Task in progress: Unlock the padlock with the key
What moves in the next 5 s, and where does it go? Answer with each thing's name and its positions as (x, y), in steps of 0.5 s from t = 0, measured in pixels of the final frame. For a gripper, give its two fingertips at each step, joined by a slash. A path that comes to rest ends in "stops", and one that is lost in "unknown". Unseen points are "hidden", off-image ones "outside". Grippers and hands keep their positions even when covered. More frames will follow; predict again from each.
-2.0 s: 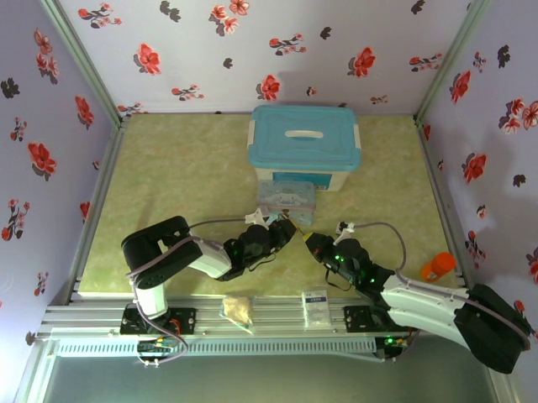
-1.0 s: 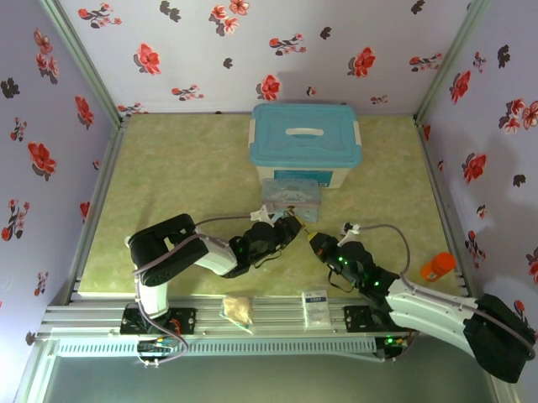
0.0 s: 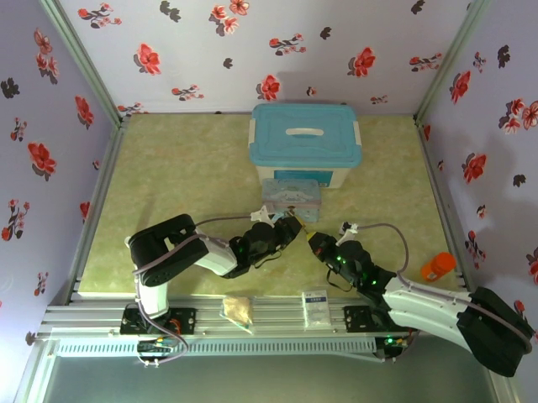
robot's right gripper: (310, 235)/(310, 235) (311, 235)/(311, 236) (312, 237)/(312, 237) (311, 238)/(311, 238) (311, 238)/(311, 238) (311, 238)/(311, 238) (315, 230)/(315, 230) (317, 228)/(317, 228) (312, 231)/(313, 231) (310, 228)/(310, 228) (309, 223)/(309, 223)

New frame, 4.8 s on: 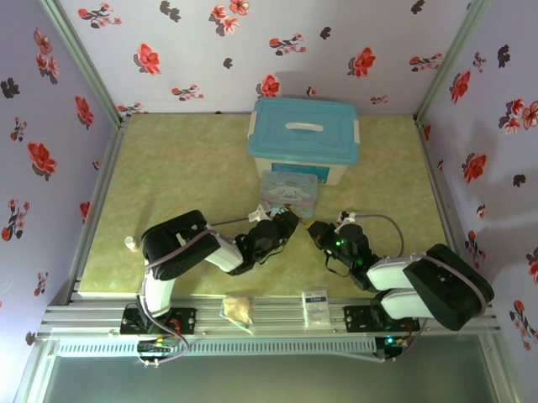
small light blue tin box: (289, 194) (292, 195) (293, 195) (294, 193) (296, 193) (297, 194) (298, 204) (299, 211) stops
brass padlock: (290, 212) (292, 208) (293, 208) (294, 203) (298, 197) (298, 200) (299, 221) (297, 235) (294, 239) (292, 237) (291, 234)
small metal key: (301, 222) (303, 218) (303, 217) (301, 211) (305, 206) (305, 209) (306, 230) (304, 244) (301, 250) (298, 248) (296, 245)
robot's left gripper: (299, 218)/(300, 216) (302, 214)/(303, 213) (302, 214)/(303, 212) (301, 210)/(302, 208) (305, 204)/(306, 203) (304, 203)/(305, 202) (309, 231)/(310, 229) (309, 245)/(311, 243) (299, 243)/(301, 241) stops
robot's right gripper: (307, 225)/(307, 225) (310, 222)/(310, 222) (310, 221)/(310, 222) (305, 215)/(305, 215) (307, 210)/(307, 210) (306, 208)/(307, 210) (312, 236)/(319, 239) (312, 243)/(323, 239) (304, 252)/(314, 245) (300, 256)/(309, 249) (299, 250)/(302, 247)

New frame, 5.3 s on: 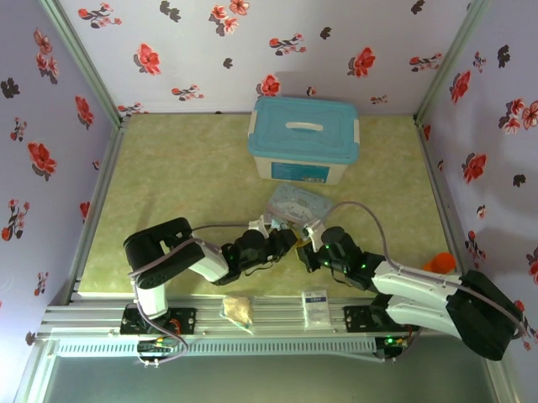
small light blue tin box: (298, 212) (296, 211) (290, 211) (286, 211) stops
brass padlock: (293, 233) (287, 238) (279, 243) (272, 246) hidden hidden hidden (276, 244) (274, 243) (275, 242) hidden
small metal key: (298, 243) (293, 248) (280, 252) (268, 255) hidden hidden hidden (272, 258) (271, 258) (271, 256) hidden
robot's left gripper: (299, 238)/(300, 237) (294, 243)/(295, 242) (281, 247)/(284, 246) (267, 245)/(273, 245) (267, 249)/(273, 250) (267, 250)/(272, 252) (273, 251)/(279, 254) (258, 232)/(275, 236) (250, 225)/(268, 225) (242, 231)/(259, 230) (245, 234)/(259, 232)
robot's right gripper: (298, 247)/(299, 246) (302, 242)/(315, 238) (305, 238)/(319, 237) (308, 235)/(321, 235) (311, 235)/(323, 235) (312, 235)/(325, 235) (313, 236)/(326, 236) (308, 233)/(323, 234) (281, 247)/(294, 246) (280, 240)/(294, 240) (271, 244)/(284, 243)

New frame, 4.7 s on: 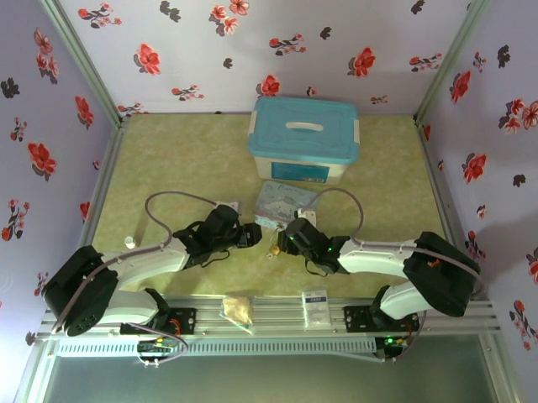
small light blue tin box: (286, 208) (286, 208) (287, 208) (289, 208) (290, 207) (292, 204) (294, 201) stops
brass padlock: (275, 242) hidden hidden hidden (284, 240) (289, 235) (295, 231) (300, 227) (303, 226) (308, 227) (320, 240)
small metal key: (271, 254) hidden hidden hidden (278, 252) (278, 245) (284, 238) (293, 232) (296, 231) hidden hidden
robot's left gripper: (244, 232)/(259, 230) (245, 234)/(259, 232) (245, 234)/(259, 233) (246, 216)/(263, 215) (251, 203)/(269, 204) (257, 198)/(270, 200) stops
robot's right gripper: (283, 236)/(297, 236) (271, 246)/(283, 246) (273, 246)/(278, 246) (280, 246)/(282, 246) (283, 244)/(285, 245) (285, 239)/(286, 240) (292, 233)/(293, 234) (302, 227)/(302, 228) (305, 225)/(306, 226) (308, 225)/(308, 227) (314, 237)/(315, 239)

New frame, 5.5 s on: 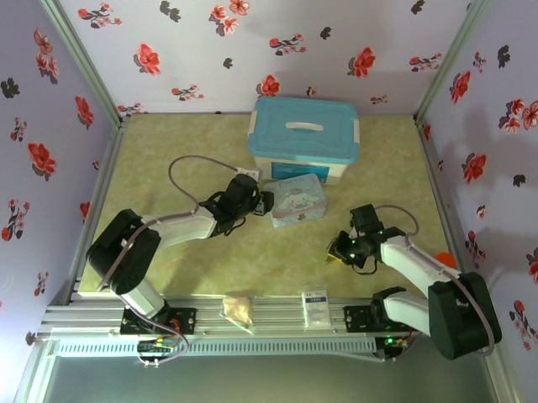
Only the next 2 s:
robot's left gripper: (255, 193)/(270, 195) (242, 193)/(258, 195) (174, 178)/(204, 174) (139, 197)/(169, 192) (140, 191)/(169, 186)
robot's right gripper: (332, 253)/(334, 255) (338, 243)/(347, 247) (354, 200)/(381, 206) (370, 199)/(395, 206) (366, 183)/(394, 190)

